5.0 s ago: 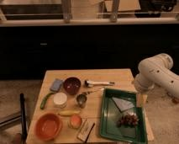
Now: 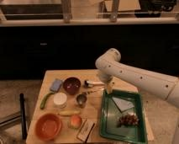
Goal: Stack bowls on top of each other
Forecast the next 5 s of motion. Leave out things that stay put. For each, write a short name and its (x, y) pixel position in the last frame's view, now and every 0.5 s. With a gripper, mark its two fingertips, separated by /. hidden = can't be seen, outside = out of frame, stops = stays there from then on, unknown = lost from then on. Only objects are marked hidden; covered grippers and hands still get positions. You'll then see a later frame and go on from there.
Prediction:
robot's right gripper: (108, 92)/(97, 77) (103, 93)/(93, 78) (101, 95)/(90, 80) (100, 95)/(89, 80) (99, 95)/(89, 80) (97, 94)/(85, 81) (93, 92)/(78, 82) (89, 91)/(73, 85) (87, 91)/(70, 87) (86, 91)/(70, 87) (84, 91)/(72, 88)

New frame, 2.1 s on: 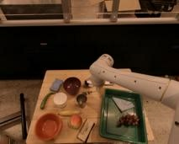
dark maroon bowl: (72, 86) (72, 86) (72, 86) (72, 86) (72, 86) (72, 86) (72, 86) (68, 85) (65, 84) (62, 83) (59, 83)
robot's right gripper: (99, 95)/(89, 80) (96, 94)/(84, 81) (92, 92)/(76, 83) (88, 91)/(72, 85) (86, 91)/(70, 87) (86, 91)/(70, 87) (83, 91)/(73, 89) (78, 90)/(77, 90) (78, 86)/(77, 86) (73, 83)/(72, 82) (69, 82)/(68, 82)

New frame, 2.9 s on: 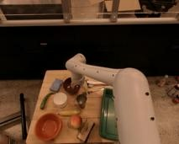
dark maroon bowl: (72, 86) (69, 85) (66, 84) (63, 84) (59, 83) (56, 82) (53, 81) (50, 81) (47, 80) (44, 79) (41, 80)
robot's right gripper: (84, 91)/(72, 88) (79, 91)/(77, 90) (78, 87)/(77, 86) (74, 83)/(73, 83) (70, 82)/(68, 82) (66, 81)/(65, 81) (62, 80)/(61, 80) (58, 79)/(56, 79) (54, 80)/(53, 80) (52, 80)/(51, 80) (49, 81)/(48, 81)

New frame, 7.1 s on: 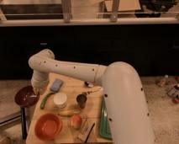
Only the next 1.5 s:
dark maroon bowl: (27, 97) (27, 102) (31, 106) (34, 112)
robot's right gripper: (38, 95)/(37, 95) (39, 100)/(38, 100) (43, 105)/(42, 105) (47, 109)/(46, 110)

